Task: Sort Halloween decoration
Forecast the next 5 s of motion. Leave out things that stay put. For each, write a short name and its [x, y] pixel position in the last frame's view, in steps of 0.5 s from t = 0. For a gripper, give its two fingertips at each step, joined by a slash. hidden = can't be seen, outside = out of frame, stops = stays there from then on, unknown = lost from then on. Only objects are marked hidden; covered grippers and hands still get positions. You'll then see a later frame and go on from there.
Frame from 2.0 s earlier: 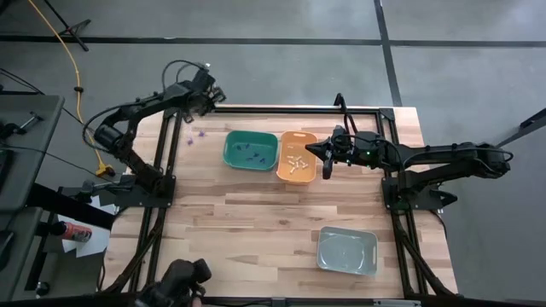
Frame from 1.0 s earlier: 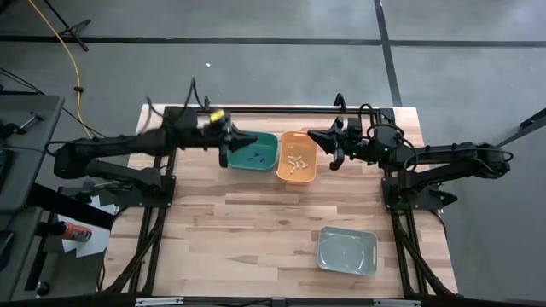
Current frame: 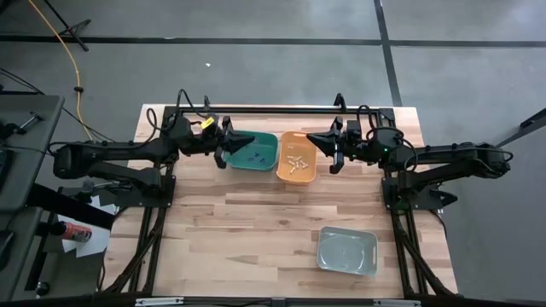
robot's left gripper: [255, 138]/[255, 138] [251, 125]/[251, 125] [253, 145]/[253, 145] [254, 148]/[254, 148] [251, 147]/[252, 150] [258, 115]/[261, 119] [245, 140]/[245, 145] [244, 137]/[244, 142] [243, 139]/[243, 144] [240, 146]/[239, 151] [240, 152]/[240, 157]
robot's right gripper: [307, 135]/[307, 135] [308, 129]/[308, 129] [306, 133]/[306, 133] [306, 134]/[306, 134] [306, 133]/[306, 133] [308, 128]/[308, 128] [307, 134]/[307, 134] [308, 128]/[308, 128] [324, 118]/[331, 116] [355, 154]/[365, 153] [356, 154]/[365, 152]

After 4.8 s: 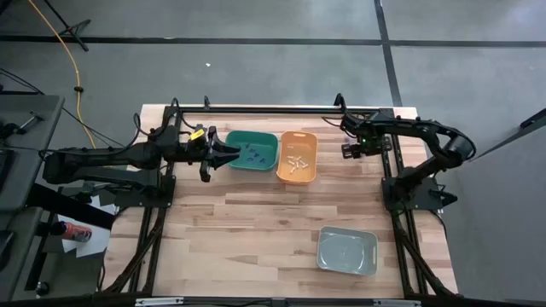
gray plastic tray: [347, 251] [347, 251] [347, 251] [347, 251] [347, 251] [347, 251] [347, 251] [347, 251] [347, 251] [340, 251] [335, 251]
robot's left gripper: [240, 151]/[239, 155] [240, 152]/[240, 156] [240, 147]/[240, 152] [240, 147]/[240, 151] [245, 140]/[245, 145] [245, 139]/[245, 145] [245, 140]/[245, 144] stops
robot's right gripper: [359, 157]/[369, 155] [355, 158]/[362, 156] [361, 152]/[361, 152] [321, 135]/[321, 135] [285, 138]/[285, 138] [280, 140]/[280, 140] [309, 231]/[309, 231] [331, 236]/[331, 236] stops

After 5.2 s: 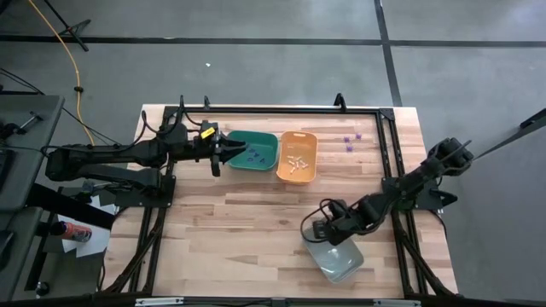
gray plastic tray: [333, 251] [333, 251] [333, 251] [334, 251] [341, 251] [357, 252] stops
small purple decoration: hidden hidden hidden [319, 236] [324, 240] [334, 253] stops
robot's left gripper: [245, 144]/[246, 148] [245, 144]/[246, 148] [245, 144]/[246, 148] [245, 144]/[246, 149] [245, 144]/[246, 149] [245, 144]/[246, 149] [245, 144]/[246, 149] [245, 141]/[246, 146] [245, 138]/[245, 143] [245, 140]/[246, 145] [232, 116]/[235, 120]
robot's right gripper: [327, 233]/[327, 233] [319, 230]/[323, 228] [316, 241]/[321, 235] [348, 261]/[349, 261] [372, 254]/[372, 254] [380, 233]/[380, 233] [347, 188]/[347, 188] [309, 154]/[309, 154] [296, 150]/[296, 150] stops

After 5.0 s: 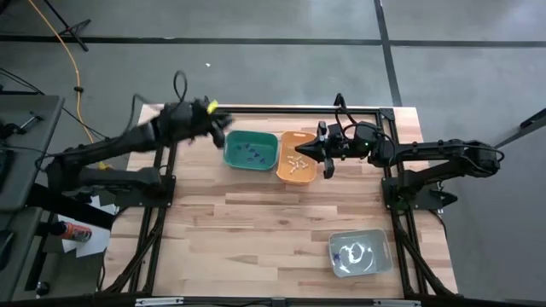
small purple decoration: [190, 142] hidden hidden hidden hidden hidden [237, 127] [253, 162] [258, 164] [263, 167] [263, 167]
robot's left gripper: [232, 116]/[235, 120] [192, 130]/[196, 132] [189, 140]/[194, 142] [186, 142]/[191, 144] [188, 143]/[189, 143] [199, 138]/[199, 138] [235, 124]/[235, 124] [254, 163]/[254, 163] [257, 163]/[257, 163] [263, 169]/[263, 169] [263, 168]/[263, 168]
robot's right gripper: [296, 148]/[296, 148] [295, 149]/[295, 149] [295, 151]/[295, 151] [296, 155]/[296, 155] [296, 155]/[296, 155] [296, 159]/[296, 159] [295, 150]/[295, 150] [294, 157]/[294, 157] [292, 157]/[292, 157] [270, 164]/[270, 158] [266, 168]/[266, 158]

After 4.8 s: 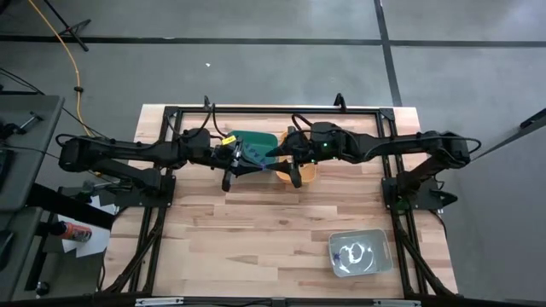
small purple decoration: [263, 167] [263, 167] hidden hidden hidden hidden hidden hidden hidden [341, 244] [341, 244]
robot's left gripper: [263, 168]/[263, 168] [263, 168]/[263, 168] [260, 166]/[259, 168] [234, 147]/[235, 152] [237, 144]/[239, 150] [238, 144]/[239, 149] [238, 144]/[239, 149] [238, 144]/[239, 149] [238, 144]/[239, 149] [238, 144]/[239, 149] [242, 135]/[243, 141]
robot's right gripper: [267, 166]/[267, 156] [266, 165]/[265, 162] [267, 165]/[267, 165] [306, 162]/[306, 162] [324, 173]/[324, 173] [342, 235]/[342, 235] [353, 256]/[353, 256] [343, 248]/[343, 248] [340, 250]/[346, 249] [344, 238]/[349, 233] [296, 160]/[299, 153]

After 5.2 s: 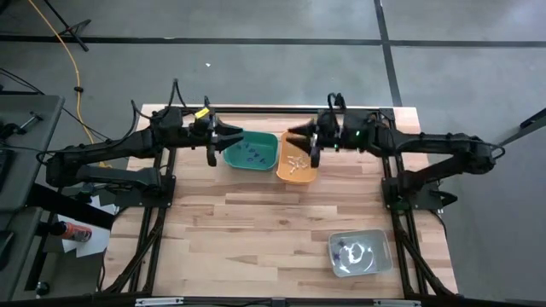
robot's left gripper: [243, 132]/[243, 138] [247, 137]/[246, 141] stops
robot's right gripper: [287, 140]/[289, 133] [288, 135]/[288, 133] [287, 143]/[287, 142] [290, 143]/[290, 142] [348, 140]/[349, 140] [354, 151]/[354, 151] [347, 148]/[348, 148] [344, 148]/[349, 147] [343, 142]/[348, 141] [346, 148]/[352, 148] [348, 148]/[349, 148]

